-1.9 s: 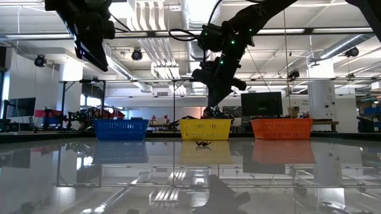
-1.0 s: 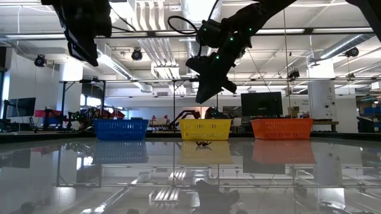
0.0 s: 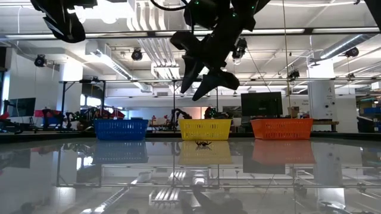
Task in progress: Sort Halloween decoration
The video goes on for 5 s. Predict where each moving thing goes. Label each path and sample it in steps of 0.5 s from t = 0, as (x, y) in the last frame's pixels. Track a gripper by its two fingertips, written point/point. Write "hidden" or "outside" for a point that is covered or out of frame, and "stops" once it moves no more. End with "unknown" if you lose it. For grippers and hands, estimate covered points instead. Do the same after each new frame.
black toy spider: (203, 144) (203, 144) (204, 144) (206, 144) (208, 143) (208, 143) (208, 143) (208, 143) (208, 143) (210, 144) (219, 144)
robot's left gripper: (66, 33)/(62, 25) (62, 33)/(57, 25) (61, 33)/(56, 26) (62, 33)/(57, 26) (64, 35)/(59, 28) (70, 42)/(65, 36) stops
robot's right gripper: (183, 92)/(192, 99) (190, 117)/(204, 122) (197, 144)/(212, 147) (205, 152)/(210, 153) (203, 136)/(203, 136) (190, 112)/(190, 112) (197, 117)/(207, 120) (201, 138)/(216, 139) (204, 152)/(218, 153) (205, 143)/(218, 144) (213, 141)/(229, 141)

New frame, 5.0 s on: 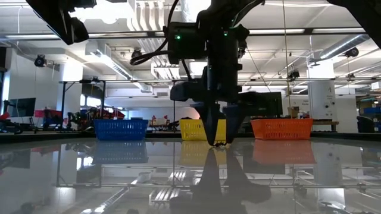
black toy spider: (219, 144) (220, 143) (214, 137) (190, 112) (163, 92) (154, 94) (144, 96) hidden hidden hidden hidden
robot's left gripper: (69, 42)/(65, 37) (71, 42)/(66, 37) (71, 42)/(67, 37) (73, 42)/(70, 36) (80, 47)/(78, 43) (86, 53)/(86, 50) (87, 53)/(87, 50) (87, 53)/(87, 50) (88, 54)/(88, 50) (71, 48)/(71, 42) (28, 43)/(15, 26)
robot's right gripper: (213, 141)/(229, 141) (216, 148)/(231, 148) (220, 148)/(221, 148) (187, 110)/(188, 111) (165, 92)/(165, 92) (148, 97)/(149, 97) (142, 99)/(142, 99) (138, 98)/(139, 100) (139, 94)/(143, 99) (165, 74)/(169, 78) (186, 50)/(191, 55)

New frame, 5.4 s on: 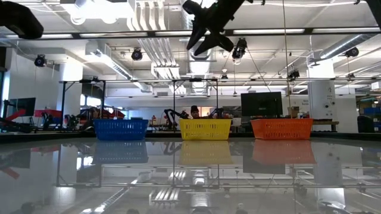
robot's left gripper: outside outside outside outside outside outside outside outside outside (9, 81)/(9, 81) (104, 55)/(104, 55)
robot's right gripper: (188, 50)/(194, 55) (192, 27)/(198, 34) outside/(202, 9) outside/(201, 3) outside/(200, 2) outside/(200, 0) outside outside outside outside/(208, 6) outside/(204, 5)

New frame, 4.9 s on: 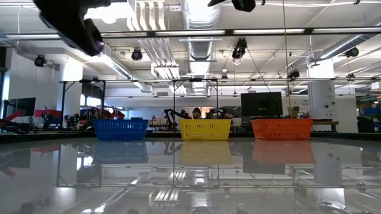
small purple decoration: (98, 47) (130, 52) (141, 49) (145, 44) (149, 42) (150, 42) (150, 37) (155, 40) (182, 57) (213, 75) (244, 94)
robot's left gripper: (92, 54)/(92, 54) (132, 55)/(132, 55) (142, 52)/(142, 52) (145, 48)/(145, 48) (148, 47)/(148, 47) (148, 47)/(148, 47) (149, 40)/(149, 40) (149, 40)/(149, 39) (146, 44)/(146, 40) (140, 48)/(139, 44) (133, 54)/(133, 51)
robot's right gripper: outside/(207, 6) (178, 9)/(185, 21) (152, 29)/(159, 39) (148, 31)/(155, 42) (146, 35)/(151, 43) (148, 39)/(150, 42) (149, 36)/(150, 39) (150, 34)/(152, 37) (163, 46)/(165, 48) (218, 76)/(220, 77) (243, 94)/(244, 94)

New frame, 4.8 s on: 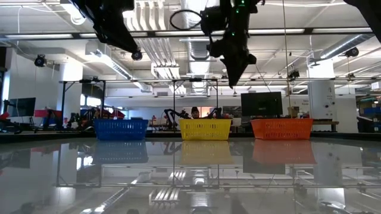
small purple decoration: (232, 86) (262, 106) hidden hidden hidden hidden hidden hidden hidden hidden hidden
robot's left gripper: (136, 52)/(136, 49) (132, 56)/(132, 54) (132, 56)/(132, 54) (137, 49)/(138, 46) (129, 25)/(129, 18) (113, 12)/(109, 2) (97, 17)/(92, 9) (93, 23)/(88, 14) (92, 22)/(87, 13) (91, 33)/(86, 25) (89, 27)/(83, 20)
robot's right gripper: (232, 85)/(233, 86) (261, 106)/(262, 106) (282, 123)/(283, 122) (273, 120)/(277, 120) (231, 62)/(234, 66) (245, 14)/(247, 22) outside outside (302, 22)/(293, 31) (298, 37)/(291, 44) (301, 33)/(295, 40)

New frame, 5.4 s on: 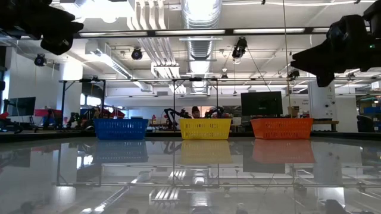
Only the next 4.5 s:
robot's left gripper: (83, 27)/(77, 20) (86, 35)/(80, 28) (91, 30)/(84, 23) (93, 47)/(87, 40) (94, 53)/(88, 47) (94, 53)/(88, 47) (94, 51)/(88, 45) stops

